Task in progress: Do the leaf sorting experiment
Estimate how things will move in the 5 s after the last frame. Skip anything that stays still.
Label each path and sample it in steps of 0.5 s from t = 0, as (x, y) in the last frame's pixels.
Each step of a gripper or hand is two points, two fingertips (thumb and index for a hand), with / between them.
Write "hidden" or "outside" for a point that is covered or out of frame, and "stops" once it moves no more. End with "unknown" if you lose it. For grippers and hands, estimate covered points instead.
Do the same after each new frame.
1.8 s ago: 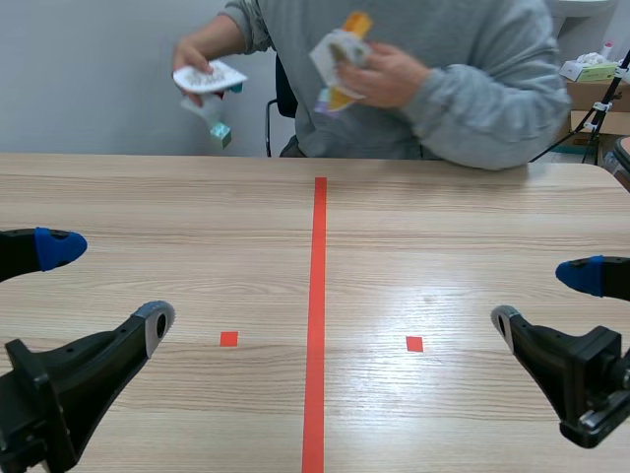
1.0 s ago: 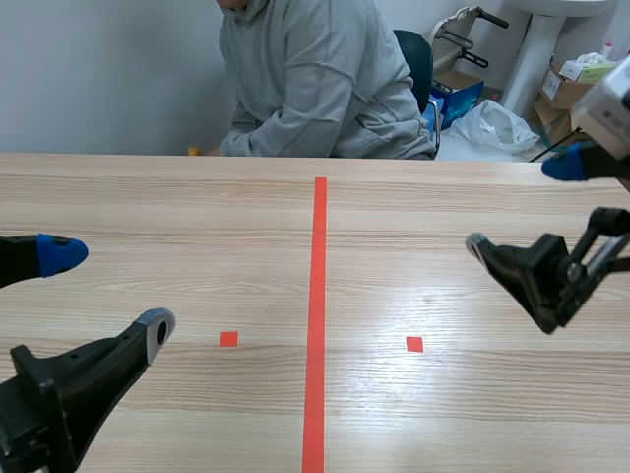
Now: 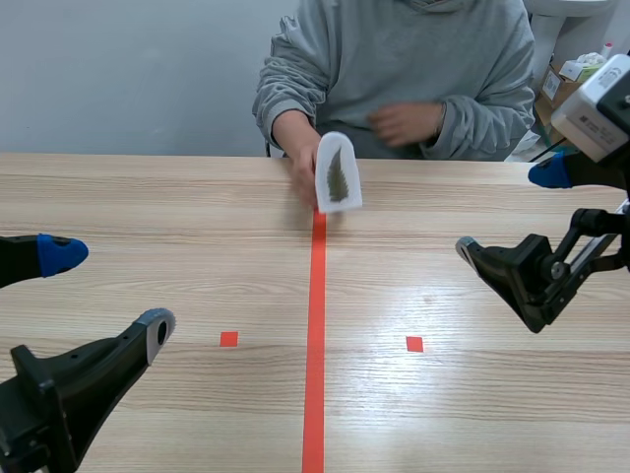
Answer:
white card with brown fern leaf: (338, 173) (326, 222) (314, 271) (313, 274) (313, 274) (313, 274) (313, 274) (313, 274) (314, 274) (316, 272) (401, 213)
hand on the left: (320, 169)/(317, 205) (278, 161)/(259, 180) (237, 152)/(202, 154) outside outside outside outside outside outside outside outside
hand on the right: (379, 112)/(368, 118) outside outside (317, 156)/(311, 165) outside outside outside outside outside outside outside
robot's left gripper: (89, 255)/(166, 310) (89, 255)/(166, 310) (89, 255)/(166, 310) (89, 255)/(166, 310) (90, 258)/(167, 314) (91, 264)/(167, 320) (92, 270)/(171, 319) (92, 270)/(171, 319) stops
robot's right gripper: (464, 246)/(531, 180) (464, 257)/(530, 192) (464, 257)/(530, 192) (464, 257)/(531, 192) (474, 280)/(540, 214) (471, 247)/(514, 183) (358, 278)/(386, 221) (307, 308)/(336, 249) (308, 282)/(321, 256) (313, 269)/(315, 266) (375, 213)/(377, 211)

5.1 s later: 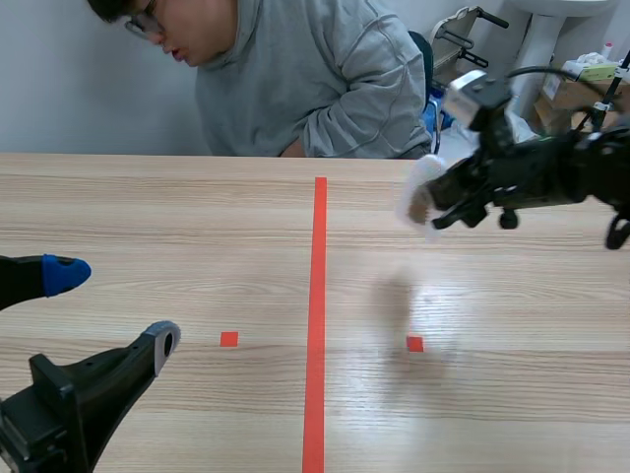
white card with brown fern leaf: (422, 198) (551, 215) (615, 210) (550, 246) stops
green fern card on teal block: hidden hidden hidden hidden hidden hidden hidden (303, 160) (315, 204) (316, 212) (316, 211)
hand on the left: outside outside outside outside outside outside outside outside (317, 243)/(301, 257) (329, 205)/(300, 218) (348, 158)/(329, 159)
robot's left gripper: (92, 274)/(172, 323) (93, 250)/(173, 298) (93, 251)/(173, 298) (93, 251)/(173, 299) (94, 254)/(173, 302) (94, 256)/(174, 304) (92, 255)/(172, 303) (92, 249)/(172, 297) (92, 250)/(172, 298) (93, 257)/(172, 306) (93, 257)/(172, 306)
robot's right gripper: (423, 194)/(426, 192) outside (615, 200)/(620, 199) (549, 236)/(553, 236) (529, 244)/(577, 241) (557, 237)/(628, 225) (478, 286)/(548, 222) (459, 391)/(524, 313) (464, 384)/(530, 308) stops

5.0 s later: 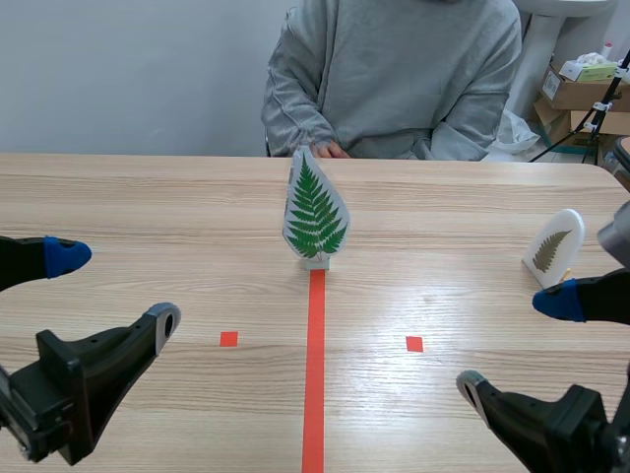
hand on the left: (348, 158)/(329, 159) outside outside outside outside outside outside (275, 86)/(282, 95) (200, 47)/(187, 40) (209, 141)/(194, 150) outside
robot's right gripper: (466, 385)/(532, 308) (473, 392)/(538, 313) (474, 394)/(539, 314) (483, 410)/(548, 329) (525, 288)/(585, 221) (438, 199)/(476, 153) (339, 235)/(372, 193) (307, 250)/(336, 206) (296, 247)/(320, 207) (298, 231)/(312, 210) (306, 219)/(306, 219)

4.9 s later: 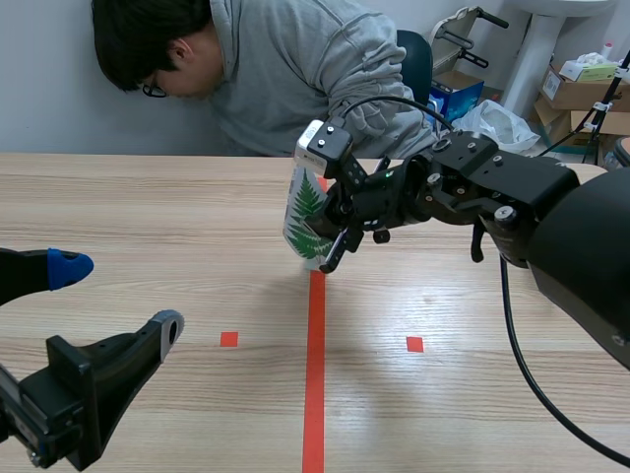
white card with brown fern leaf: hidden hidden (553, 250) (553, 250) (563, 249) (569, 247) stops
green fern card on teal block: (313, 215) (315, 218) (425, 211) (532, 233) (589, 257) (600, 262) stops
maple leaf card on green block: hidden hidden hidden hidden hidden hidden hidden hidden (328, 177) (321, 226) (316, 260)
hand on the right: outside outside outside (273, 155)/(266, 165) outside outside outside outside (341, 166)/(330, 170) (334, 215)/(323, 222) (319, 229)/(348, 250)
robot's left gripper: (96, 268)/(176, 313) (96, 268)/(176, 313) (96, 268)/(176, 313) (96, 268)/(176, 313) (96, 268)/(176, 313) (96, 268)/(176, 313) (96, 268)/(176, 313) (96, 268)/(176, 313) (96, 270)/(176, 315) (101, 273)/(179, 326) (102, 265)/(180, 316)
robot's right gripper: (305, 221)/(307, 217) (304, 220)/(305, 220) (426, 171)/(426, 171) (518, 235)/(518, 235) (605, 241)/(607, 241) (598, 262)/(610, 262) (567, 262)/outside (558, 269)/(628, 266) outside (602, 323)/outside (590, 342)/outside

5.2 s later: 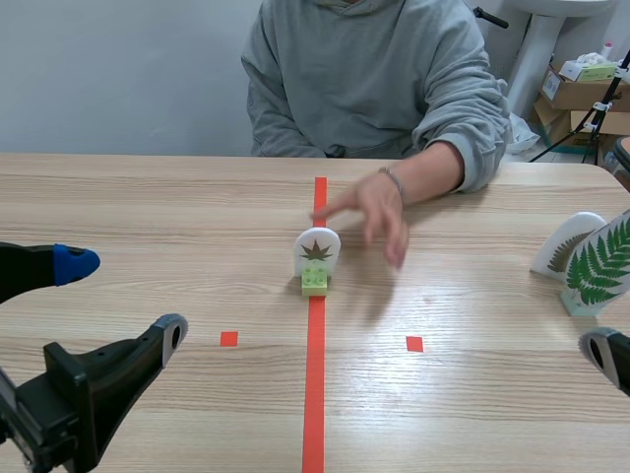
maple leaf card on green block: (316, 260) (316, 260) (316, 260) (316, 260) (316, 260) (316, 260) (316, 260) (316, 260) (318, 265) (320, 266) (273, 252)
robot's left gripper: (102, 265)/(180, 317) (102, 265)/(180, 317) (102, 265)/(180, 317) (102, 265)/(180, 317) (102, 257)/(181, 308) (207, 249)/(254, 300) (290, 227)/(332, 275) (307, 226)/(350, 271) (324, 246)/(329, 251) (329, 250)/(330, 251) (276, 224)/(277, 224)

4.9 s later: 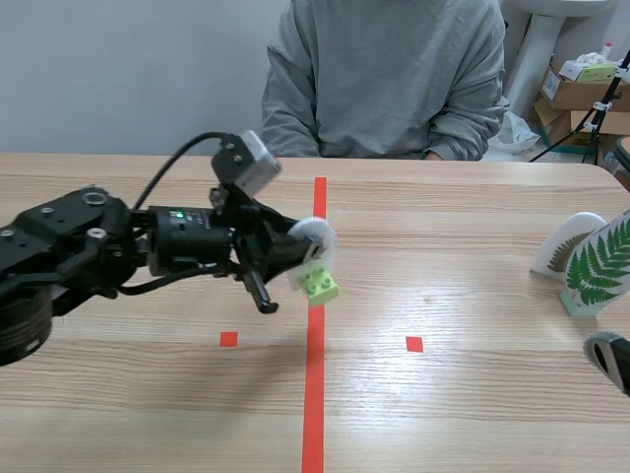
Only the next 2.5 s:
maple leaf card on green block: (314, 260) (108, 222) (62, 222) (72, 245) (76, 254) (76, 254)
hand on the left: outside outside outside outside (273, 106)/(277, 124) (183, 167)/(166, 178)
robot's left gripper: (315, 240)/(315, 241) (102, 201)/(103, 201) (54, 206)/(55, 206) (69, 235)/(70, 235) (38, 218)/(102, 226) (92, 194)/(148, 243)
robot's right gripper: (596, 349)/outside (595, 342)/outside (592, 320)/outside stops

